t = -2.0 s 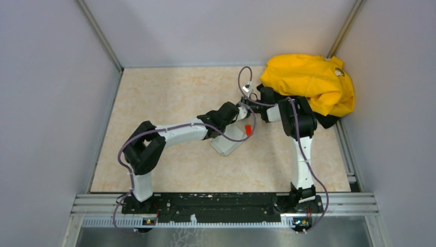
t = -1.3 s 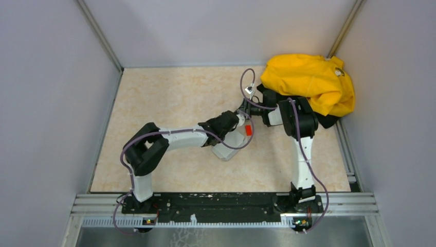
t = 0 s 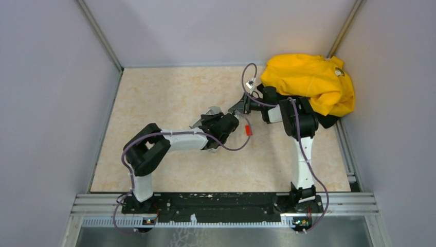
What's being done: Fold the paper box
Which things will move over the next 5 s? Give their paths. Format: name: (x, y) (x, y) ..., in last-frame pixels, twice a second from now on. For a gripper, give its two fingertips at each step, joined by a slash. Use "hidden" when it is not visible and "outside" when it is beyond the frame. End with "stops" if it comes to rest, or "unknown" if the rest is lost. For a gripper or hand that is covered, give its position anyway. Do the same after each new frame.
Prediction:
white paper box: (213, 129) (217, 132) (219, 134) (221, 136) (220, 136) (220, 136) (218, 135) stops
robot's right gripper: (228, 110)/(229, 110) (226, 110)/(227, 109) (224, 116)/(225, 115) (221, 120)/(221, 119) (221, 119)/(221, 118) (221, 121)/(221, 120) (218, 121)/(219, 120) (218, 123)/(219, 122) (218, 124)/(219, 123) (217, 128)/(218, 125) (215, 128)/(217, 125)

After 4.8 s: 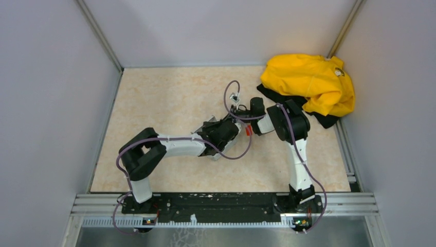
white paper box: (216, 137) (216, 137) (215, 136) (216, 136) (216, 136) (217, 136) (220, 136) (224, 136) (226, 138) stops
robot's left gripper: (206, 123)/(206, 123) (206, 123)/(206, 123) (206, 124)/(206, 124) (206, 124)/(206, 124) (207, 124)/(207, 124) (207, 124)/(207, 124) (209, 124)/(209, 124) (211, 124)/(211, 124) stops

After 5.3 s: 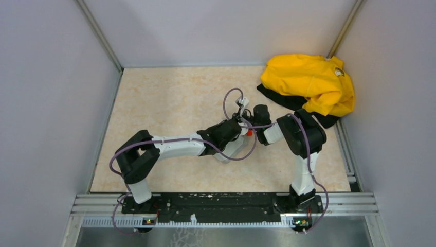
white paper box: (229, 141) (229, 140) (230, 139) (231, 139) (232, 139) (232, 139) (232, 139) (231, 137) (228, 128) (225, 119) (224, 119)
robot's left gripper: (215, 126)/(215, 126) (215, 126)/(215, 126) (215, 125)/(215, 125) (217, 124)/(217, 124) (219, 123)/(219, 123) (219, 123)/(219, 123) (219, 123)/(219, 123) (219, 123)/(219, 123) (218, 123)/(218, 123) (217, 119)/(217, 119) (205, 107)/(205, 107)
robot's right gripper: (222, 126)/(225, 123) (223, 124)/(228, 120) (225, 124)/(228, 121) (225, 124)/(228, 122) (228, 123)/(231, 121) (228, 124)/(232, 121) (230, 123)/(232, 122) (230, 122)/(231, 121) (234, 117)/(236, 116) (231, 111)/(232, 110) (229, 112)/(230, 111)

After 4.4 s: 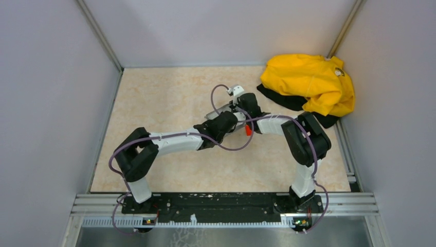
white paper box: (225, 119) (224, 119) (223, 119) (222, 118) (224, 114) (230, 112) (235, 115) (233, 119) (231, 123) (230, 126) (229, 129)
robot's left gripper: (216, 121)/(216, 121) (204, 105)/(205, 105) (208, 121)/(211, 122) (213, 111)/(219, 113) (218, 119)/(223, 122) (210, 121)/(215, 124) (204, 109)/(209, 111) (200, 125)/(200, 125) (208, 131)/(208, 131) (211, 130)/(211, 130) (200, 128)/(202, 128)
robot's right gripper: (232, 112)/(233, 112) (230, 113)/(231, 112) (231, 118)/(232, 117) (230, 114)/(231, 113) (231, 108)/(232, 107) (242, 105)/(243, 104) (246, 111)/(248, 110) (244, 113)/(246, 113) (242, 118)/(243, 117) (239, 118)/(241, 117) (242, 123)/(244, 122)

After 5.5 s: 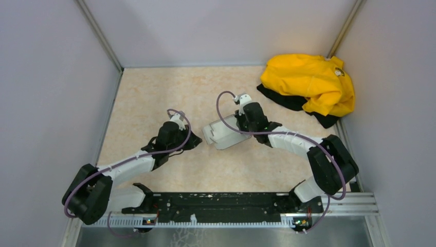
white paper box: (227, 132) (226, 134) (225, 136) (225, 137) (225, 138) (224, 139) (224, 139) (223, 139) (222, 139) (220, 139) (217, 141)
robot's left gripper: (200, 139)/(201, 139) (205, 134)/(205, 134) (205, 136)/(206, 136) (205, 138)/(207, 137) (208, 138)/(210, 138) (209, 139)/(212, 139) (210, 138)/(214, 138) (210, 142)/(214, 141) (208, 142)/(213, 142) (206, 141)/(208, 141) (203, 139)/(205, 139)
robot's right gripper: (238, 123)/(239, 123) (233, 125)/(234, 124) (233, 125)/(234, 125) (233, 128)/(234, 127) (233, 128)/(234, 127) (234, 129)/(235, 128) (234, 129)/(235, 128) (233, 129)/(234, 129) (232, 130)/(233, 129) (231, 130)/(232, 129) (230, 133)/(231, 132)

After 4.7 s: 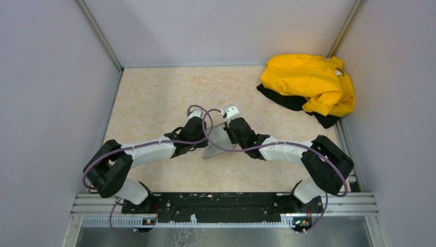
white paper box: (218, 139) (216, 141) (216, 146) (218, 145) (219, 142) (221, 139) (221, 140) (223, 143) (225, 143) (224, 138) (224, 129)
robot's left gripper: (205, 140)/(207, 140) (203, 138)/(205, 138) (203, 138)/(204, 138) (203, 139)/(204, 139) (204, 139)/(205, 139) (205, 139)/(206, 139) (205, 140)/(206, 140) (206, 141)/(207, 141) (207, 141)/(208, 141) (209, 136)/(210, 136) (211, 130)/(212, 130)
robot's right gripper: (230, 130)/(231, 130) (230, 133)/(231, 133) (228, 137)/(232, 135) (229, 133)/(230, 133) (228, 130)/(230, 130) (226, 125)/(228, 124) (225, 125)/(227, 124) (226, 130)/(231, 128) (228, 125)/(234, 123) (231, 127)/(237, 125) (233, 127)/(241, 125)

